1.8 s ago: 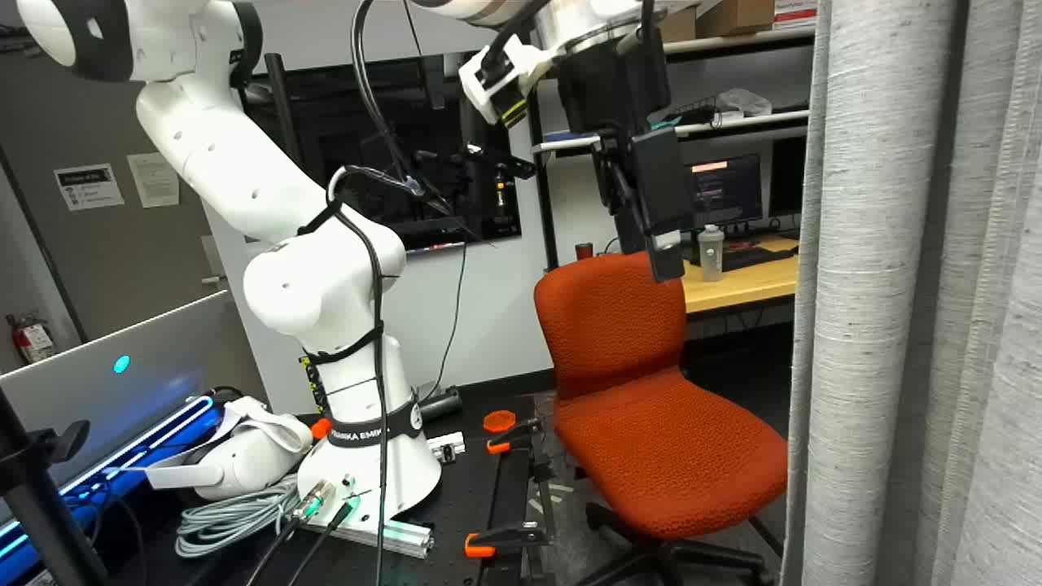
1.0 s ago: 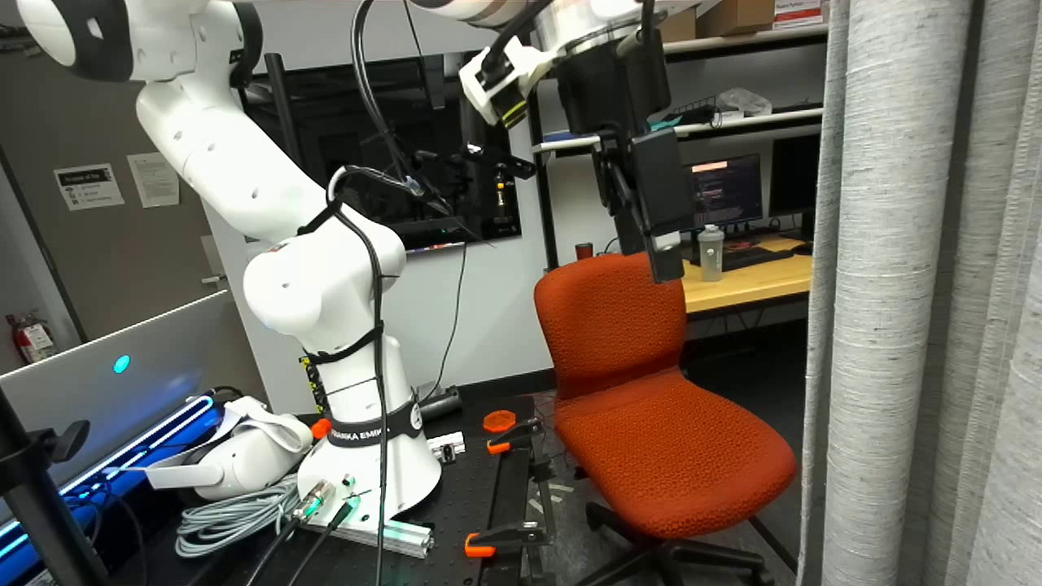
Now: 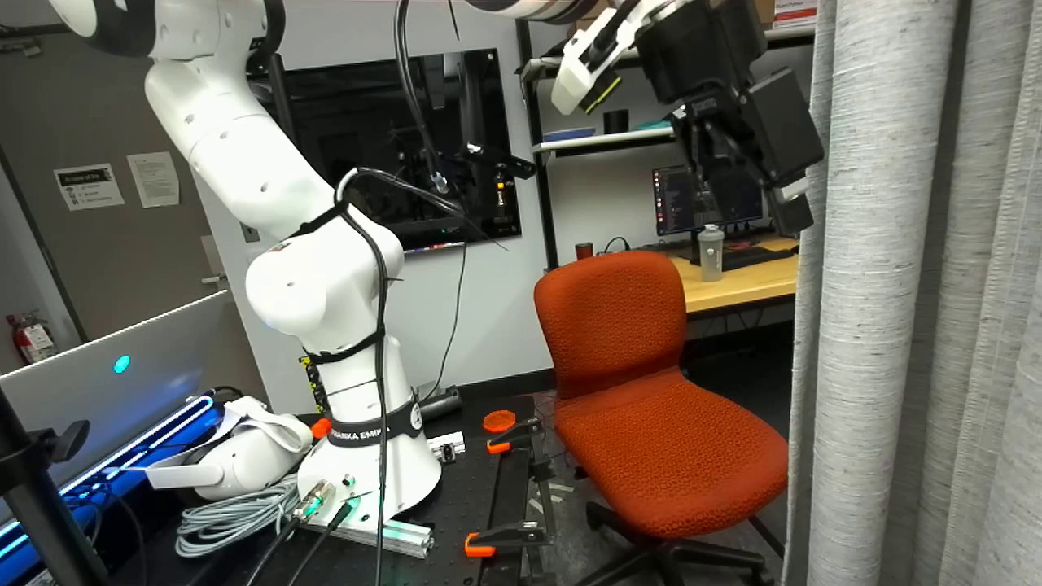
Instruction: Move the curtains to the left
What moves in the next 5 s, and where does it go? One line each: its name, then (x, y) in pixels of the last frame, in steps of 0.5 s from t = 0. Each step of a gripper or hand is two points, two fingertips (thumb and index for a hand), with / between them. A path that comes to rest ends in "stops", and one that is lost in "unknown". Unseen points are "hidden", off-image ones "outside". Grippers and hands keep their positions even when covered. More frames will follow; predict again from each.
grey curtain: (922, 296) (922, 296) (925, 296) (934, 298) (944, 299) (952, 300) (960, 301) (966, 300) (945, 295) (897, 293) (867, 292)
gripper: (794, 230)/(735, 217) (792, 235)/(734, 221) (815, 223)/(752, 212) (900, 161)/(820, 164) (992, 12)/(889, 48) outside outside outside outside outside outside

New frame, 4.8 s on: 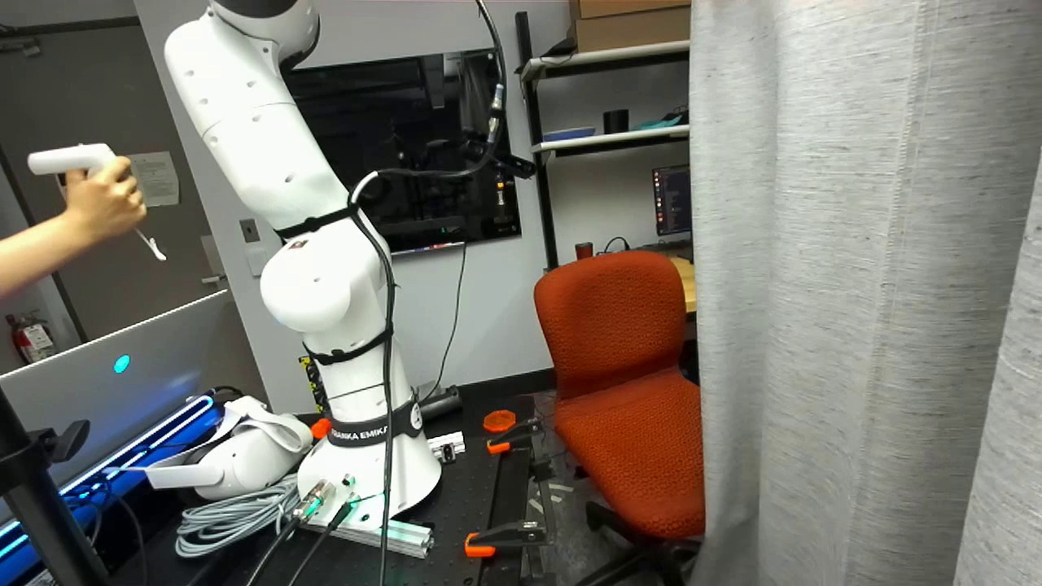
grey curtain: (869, 293) (864, 290) (859, 287) (847, 285) (834, 283) (823, 283) stops
white VR controller: (83, 174) (110, 192) (138, 209) (126, 221) (108, 231) (112, 239) (134, 236) (134, 232) (132, 227) (123, 225) (114, 225)
human hand: (73, 171)/(124, 160) (104, 190)/(145, 180) (134, 209)/(166, 201) (123, 221)/(152, 213) (105, 233)/(133, 225) (110, 240)/(138, 232) (132, 237)/(160, 230) (132, 233)/(162, 226) (129, 228)/(162, 222) (121, 226)/(156, 220) (112, 225)/(150, 220)
gripper: outside outside (635, 28)/(634, 28) (598, 37)/(596, 37) (568, 46)/(567, 46) (552, 50)/(551, 50) stops

